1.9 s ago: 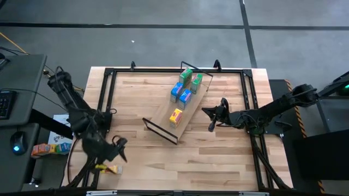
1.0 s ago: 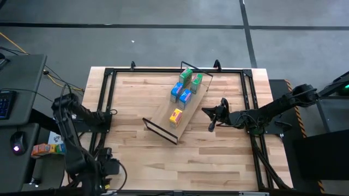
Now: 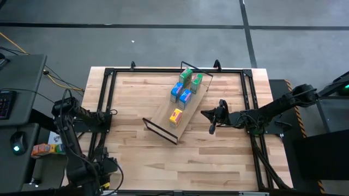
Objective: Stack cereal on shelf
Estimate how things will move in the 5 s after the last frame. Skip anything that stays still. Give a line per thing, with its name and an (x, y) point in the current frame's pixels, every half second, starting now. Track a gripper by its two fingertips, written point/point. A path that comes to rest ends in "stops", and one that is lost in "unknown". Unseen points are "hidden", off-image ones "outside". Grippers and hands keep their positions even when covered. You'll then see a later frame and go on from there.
yellow cereal box: (111, 169) (111, 169) (111, 169) (112, 169) (113, 168) (118, 161) (143, 130) (156, 103) (168, 99) (172, 109) (169, 113)
robot's left gripper: (110, 160)/(111, 173) (110, 159)/(111, 172) (110, 161)/(111, 174) (112, 164)/(112, 177) (112, 161)/(111, 173) (115, 166)/(114, 171) (136, 128)/(136, 133) (150, 98)/(152, 103) (157, 97)/(159, 100) (161, 106)/(163, 109) (163, 110)/(165, 114)

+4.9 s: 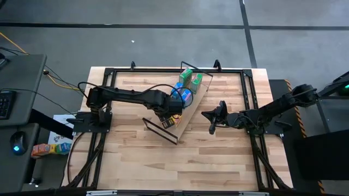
yellow cereal box: (170, 113) (166, 114) (165, 114) (164, 114) (163, 114) (162, 117) stops
robot's left gripper: (162, 110)/(164, 114) (160, 111)/(164, 118) (161, 110)/(165, 118) (154, 98)/(157, 107) (154, 103)/(155, 104) (155, 109)/(155, 109) (157, 114)/(157, 114) (150, 112)/(150, 112) (153, 117)/(153, 117) (154, 122)/(154, 122) (157, 116)/(157, 116)

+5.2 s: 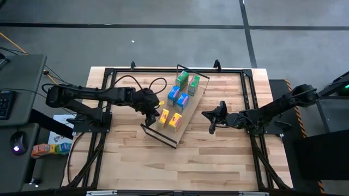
robot's left gripper: (158, 115)/(158, 115) (160, 112)/(160, 112) (156, 106)/(156, 106) (144, 108)/(144, 108) (135, 121)/(135, 121) stops
robot's right gripper: (202, 113)/(202, 113) (202, 113)/(202, 113) (202, 113)/(202, 113) (202, 113)/(203, 113) (203, 113)/(203, 113) (203, 111)/(203, 111) (219, 106)/(219, 106) (219, 109)/(219, 109) (215, 113)/(215, 113) (215, 111)/(215, 111) (219, 111)/(219, 111)

